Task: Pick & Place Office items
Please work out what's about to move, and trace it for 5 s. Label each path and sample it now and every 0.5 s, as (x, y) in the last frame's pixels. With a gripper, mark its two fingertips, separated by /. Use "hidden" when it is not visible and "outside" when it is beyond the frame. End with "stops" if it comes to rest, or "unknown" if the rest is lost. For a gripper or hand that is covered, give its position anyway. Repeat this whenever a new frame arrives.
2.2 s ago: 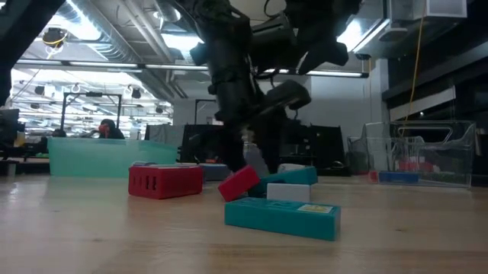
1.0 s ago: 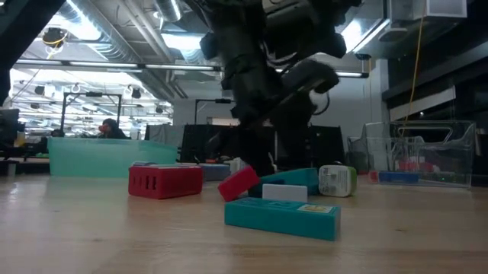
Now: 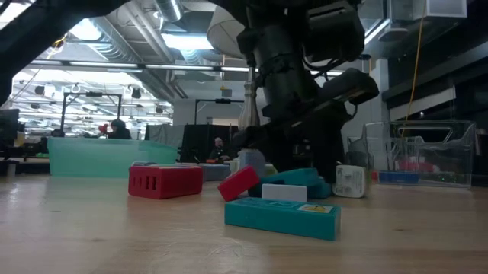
teal plastic holder: (306, 189) (307, 189) (354, 193) (372, 189) (374, 165) (372, 129) (370, 93) (388, 94) (414, 91) (452, 82) (448, 89)
white cube charger: (349, 181) (351, 181) (443, 185) hidden hidden hidden hidden hidden hidden hidden hidden
robot's left gripper: (292, 205)/(322, 199) (290, 216)/(321, 212) (327, 228)/(335, 225) (354, 205)/(354, 205) (382, 130)/(382, 130) (372, 88)/(372, 88) (363, 95)/(363, 95) (374, 99)/(374, 98) (412, 80)/(412, 80) (448, 70)/(448, 70) (439, 111)/(439, 111)
robot's right gripper: (285, 45)/(293, 60) (278, 41)/(285, 56) (278, 40)/(285, 56) (273, 33)/(279, 50) outside outside outside outside outside (288, 15)/(293, 25) outside

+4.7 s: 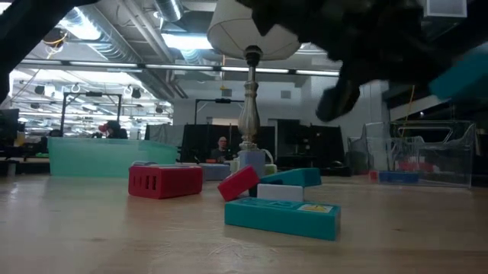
teal plastic holder: (467, 78) (435, 96) (432, 65) (403, 83) (390, 127) (394, 177) (388, 177) stops
robot's left gripper: (459, 84)/(459, 83) (431, 94)/(431, 94) (425, 64)/(425, 64) (386, 90)/(386, 90) (384, 90)/(384, 90) (377, 91)/(387, 80) (477, 22)/outside outside outside outside outside
robot's right gripper: (283, 14)/(288, 23) outside outside outside outside outside outside outside outside outside outside

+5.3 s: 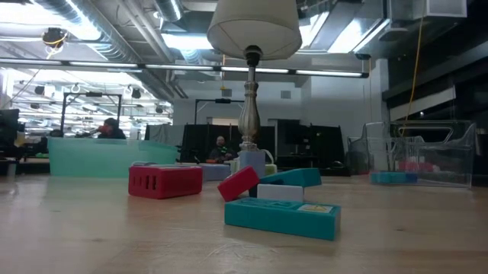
teal plastic holder: (289, 180) (289, 180) (289, 180) (289, 180) (289, 180) (289, 180) (289, 180) (289, 180) (289, 180) (288, 180) (300, 180)
red digital timer: (239, 183) (239, 183) (239, 183) (239, 183) (239, 183) (239, 183) (239, 183) (239, 183) (239, 183) (233, 183) (209, 179)
white plastic holder: (280, 193) (280, 193) (280, 193) (280, 193) (280, 193) (280, 193) (280, 193) (280, 193) (280, 193) (277, 193) (265, 191)
robot's left gripper: outside outside outside outside outside outside outside (39, 59)/(17, 9) (89, 63)/(73, 9) (95, 65)/(83, 15) (78, 62)/(61, 5)
robot's right gripper: outside outside outside outside outside outside outside (272, 58)/(298, 84) (270, 98)/(294, 120) (289, 133)/(324, 159) (274, 143)/(312, 180)

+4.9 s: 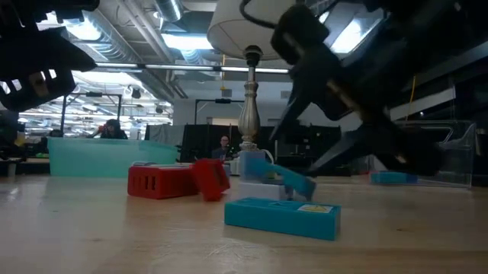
teal plastic holder: (282, 177) (371, 189) (363, 192) (336, 191) (310, 194) stops
white plastic holder: (265, 191) (265, 190) (265, 190) (258, 190) (249, 190) stops
robot's left gripper: (84, 63)/(69, 8) (77, 63)/(60, 5) (77, 63)/(60, 5) (66, 64)/(45, 3) (65, 64)/(45, 3) (66, 64)/(46, 3) (61, 63)/(42, 1) (79, 69)/(69, 12) (110, 95)/(107, 53) (142, 107)/(145, 73) (154, 109)/(158, 77)
robot's right gripper: (267, 140)/(302, 176) (339, 174)/(391, 213) (344, 175)/(397, 213) (343, 176)/(361, 191) (341, 172)/(344, 174) (301, 159)/(341, 195) (300, 111)/(320, 139) (311, 136)/(313, 147) (308, 149)/(316, 153) (324, 147)/(322, 159) (288, 144)/(284, 152)

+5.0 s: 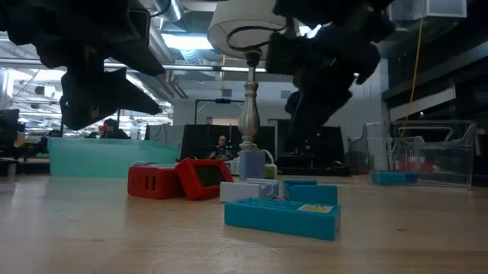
teal plastic holder: (310, 194) (306, 192) (302, 189) (297, 186) (278, 175) (290, 78) (346, 102) (412, 156) (439, 178) stops
robot's left gripper: (154, 109)/(158, 77) (149, 110)/(151, 78) (149, 110)/(151, 78) (148, 110)/(149, 78) (171, 87)/(173, 51) (192, 79)/(193, 45) (191, 78)/(190, 44) (192, 79)/(193, 45) (193, 80)/(194, 46) (177, 95)/(174, 64) (126, 97)/(112, 66)
robot's right gripper: (288, 144)/(284, 152) (290, 171)/(289, 178) (299, 188)/(296, 193) (289, 197)/(290, 198) (274, 182)/(275, 182) (272, 65)/(272, 65) (394, 99)/(395, 99) (415, 130)/(425, 130) (317, 23)/(324, 45) outside/(287, 20) (237, 61)/(263, 105)

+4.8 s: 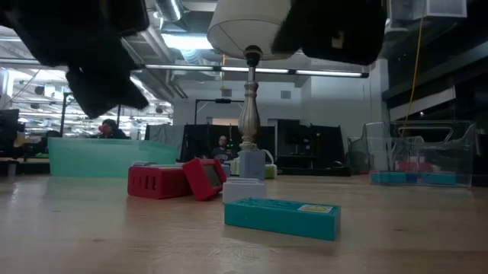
teal box with warning sticker: (282, 218) (282, 218) (282, 218) (283, 218) (264, 224) (257, 223) (254, 221) (251, 220) (288, 149) (327, 76) (340, 75)
red digital timer: (204, 179) (204, 179) (204, 179) (204, 179) (204, 179) (204, 179) (204, 179) (204, 179) (209, 180) (214, 180) (214, 180)
white plastic holder: (244, 190) (244, 190) (244, 190) (244, 190) (244, 190) (244, 190) (244, 190) (244, 190) (250, 188) (257, 186) (257, 186)
robot's left gripper: (141, 103)/(131, 74) (105, 88)/(86, 52) (74, 84)/(52, 37) (68, 79)/(47, 29) (66, 78)/(45, 26) (61, 79)/(36, 27) (63, 78)/(33, 27) (73, 80)/(45, 32) (105, 75)/(86, 32) (129, 65)/(116, 25) (137, 60)/(124, 20)
robot's right gripper: outside/(273, 46) (250, 122)/(269, 138) (235, 128)/(257, 140) (275, 173)/(291, 174) (263, 207)/(293, 210) outside/(314, 269) (276, 271)/(303, 260) (271, 254)/(289, 251) (338, 156)/(344, 157) (349, 67)/(354, 72) (345, 71)/(351, 72)

